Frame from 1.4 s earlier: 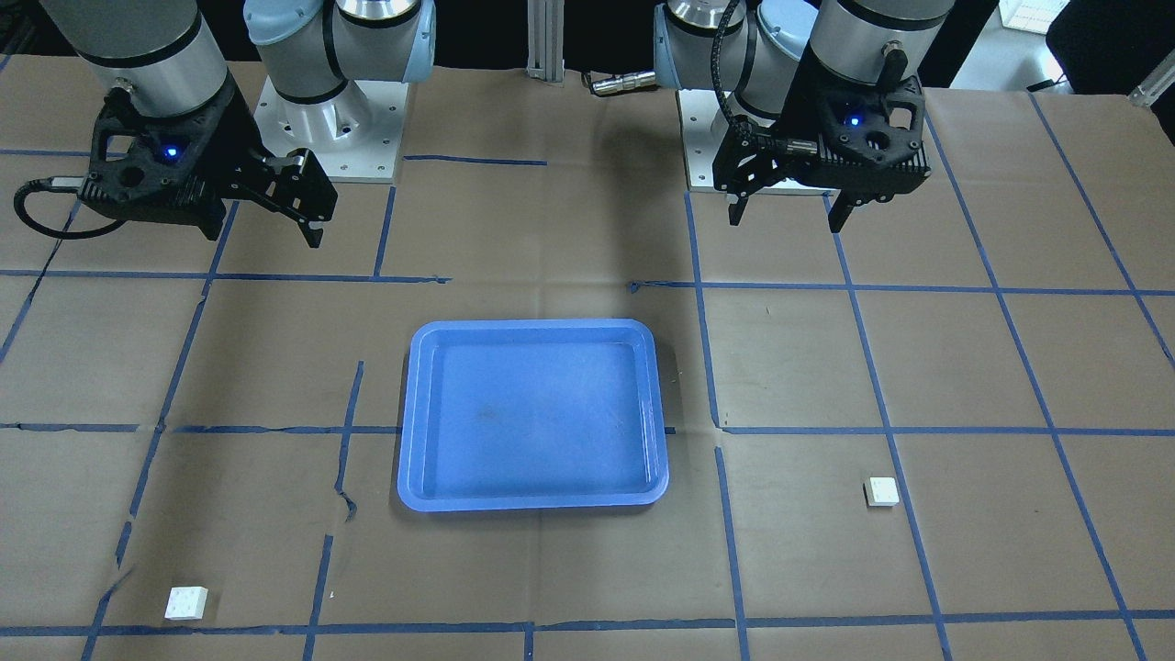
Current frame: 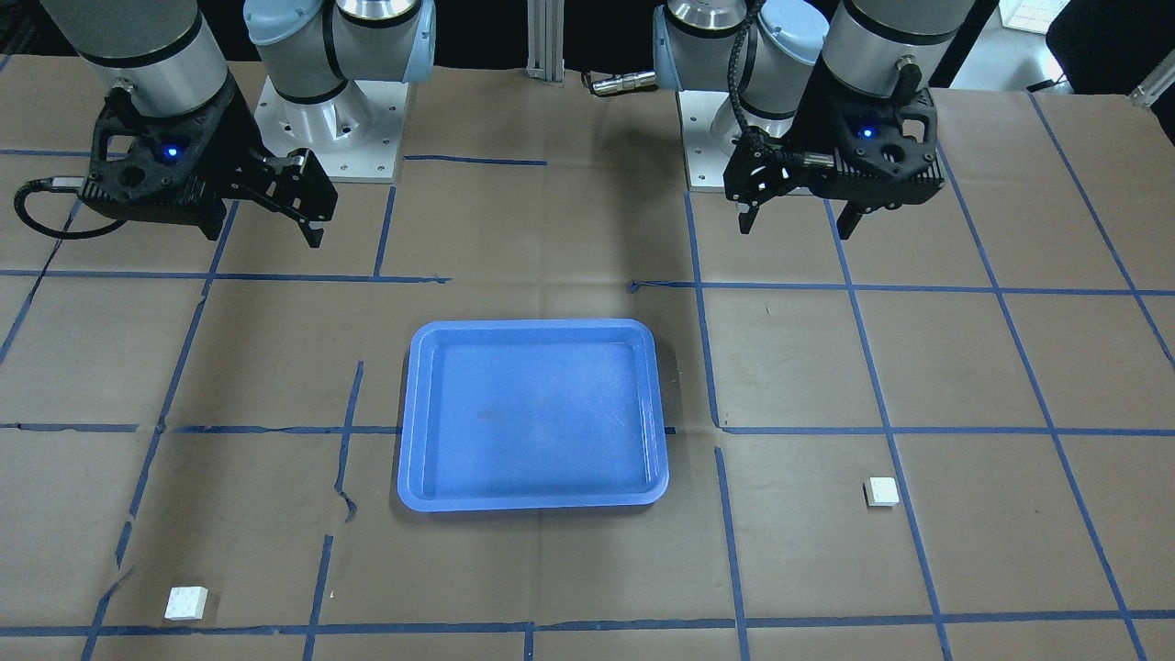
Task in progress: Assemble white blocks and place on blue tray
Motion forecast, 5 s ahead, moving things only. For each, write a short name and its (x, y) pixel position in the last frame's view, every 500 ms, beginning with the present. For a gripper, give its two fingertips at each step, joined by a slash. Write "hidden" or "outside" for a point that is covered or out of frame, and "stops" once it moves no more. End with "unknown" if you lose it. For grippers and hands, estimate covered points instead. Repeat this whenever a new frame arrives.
small white block: (881, 492) (881, 492) (881, 492) (881, 492) (881, 492) (881, 492) (853, 483) (779, 460) (705, 437) (638, 417) (594, 412)
robot's left gripper: (837, 235)/(748, 229) (892, 293)/(805, 292) (913, 362)/(840, 370) (927, 449)/(863, 456) (914, 475)/(853, 476) (907, 495)/(857, 491) (891, 497)/(867, 494) (857, 498)/(833, 486) (714, 470)/(700, 446) (627, 411)/(624, 387) (576, 407)/(573, 384)
robot's right gripper: (315, 241)/(223, 234) (313, 239)/(218, 238) (302, 248)/(207, 282) (242, 283)/(169, 350) (124, 345)/(73, 433) outside (30, 541)/(1, 643) (115, 563)/(91, 654) (164, 560)/(143, 646) (169, 565)/(151, 649) (188, 551)/(172, 632)

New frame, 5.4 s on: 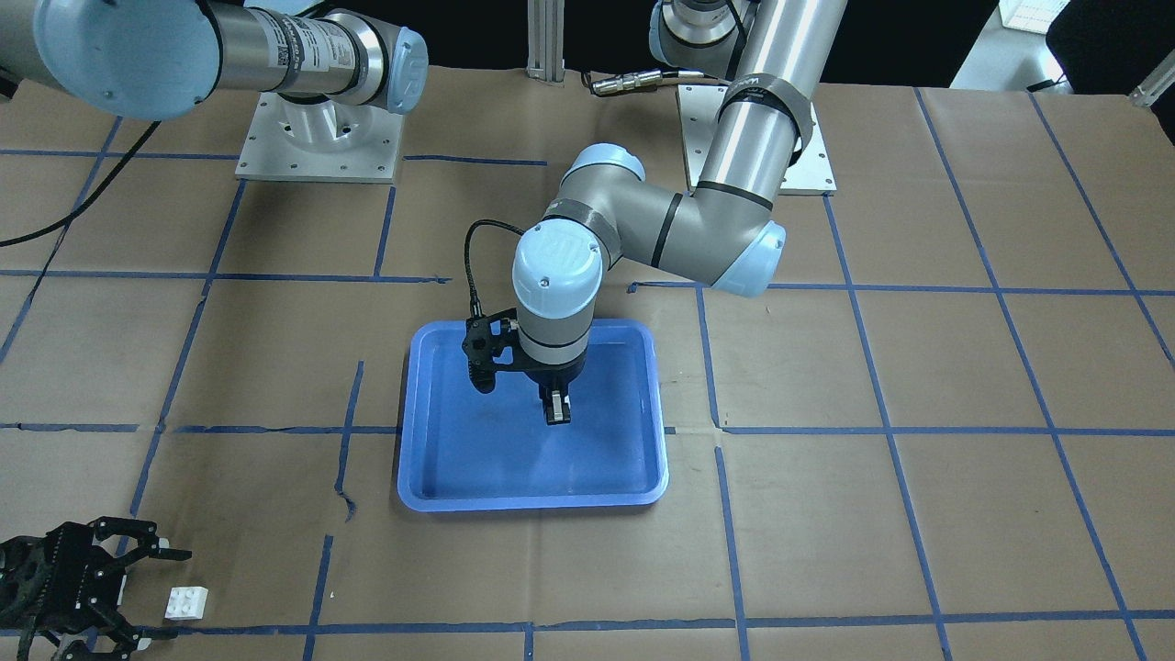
small white block: (556, 408) (535, 401) (536, 395) stops
small white block: (185, 602) (187, 600) (165, 588) (165, 565) (261, 508) (356, 450) (433, 412) (480, 403) (500, 398) (503, 394) (507, 390)
robot's left gripper: (541, 404)/(539, 382) (531, 407)/(528, 366) (532, 406)/(527, 352) (603, 339)/(586, 281) (721, 187)/(684, 126) (797, 165)/(736, 109) (865, 170)/(775, 149) (848, 208)/(758, 209) (823, 247)/(732, 248) (828, 234)/(737, 235) (830, 229)/(739, 230)
robot's right gripper: (188, 563)/(174, 633) (188, 583)/(180, 619) (165, 584)/(158, 616) (158, 535)/(151, 569) (252, 450)/(248, 481) (352, 408)/(350, 435) (447, 399)/(444, 424) (494, 389)/(491, 413) (508, 384)/(506, 406) stops

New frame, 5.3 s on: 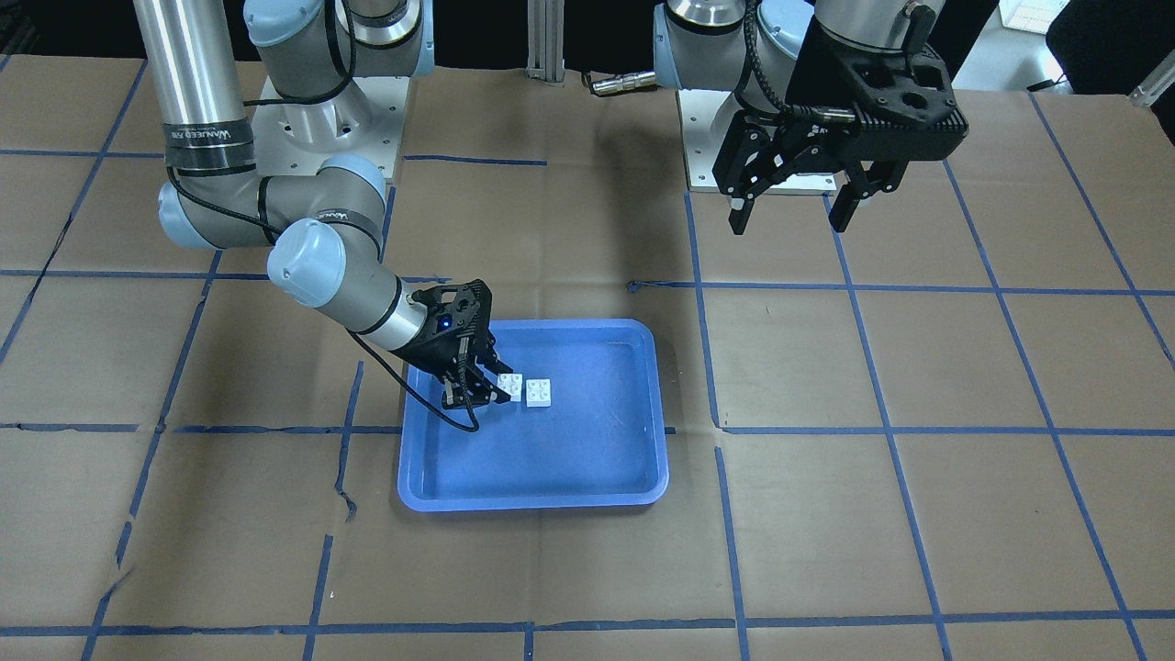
robot's left gripper: (830, 228)/(739, 229) (828, 227)/(737, 228) (825, 222)/(735, 223) (822, 220)/(733, 221) (822, 219)/(732, 220) (819, 218)/(730, 218) (815, 216)/(727, 216) (814, 215)/(727, 216) (812, 214)/(725, 214) stops

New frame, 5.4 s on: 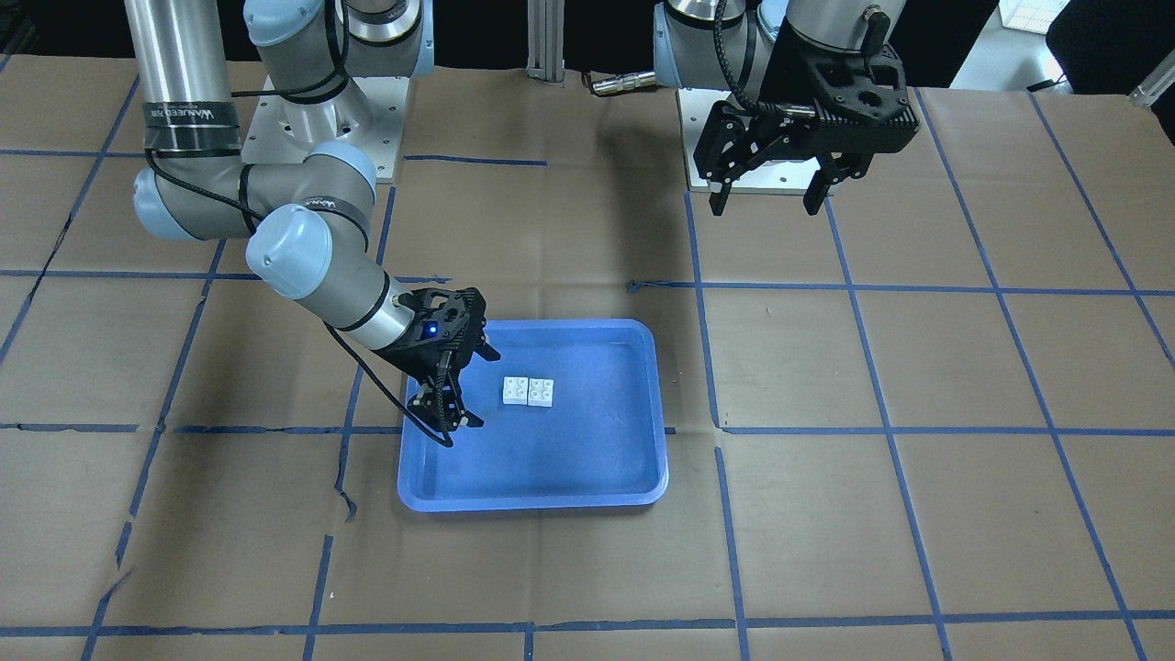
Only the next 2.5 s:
robot's right gripper: (493, 358)/(476, 420) (441, 326)/(403, 388) (389, 295)/(316, 340) (306, 235)/(209, 256) (291, 176)/(190, 175) (320, 185)/(223, 180)

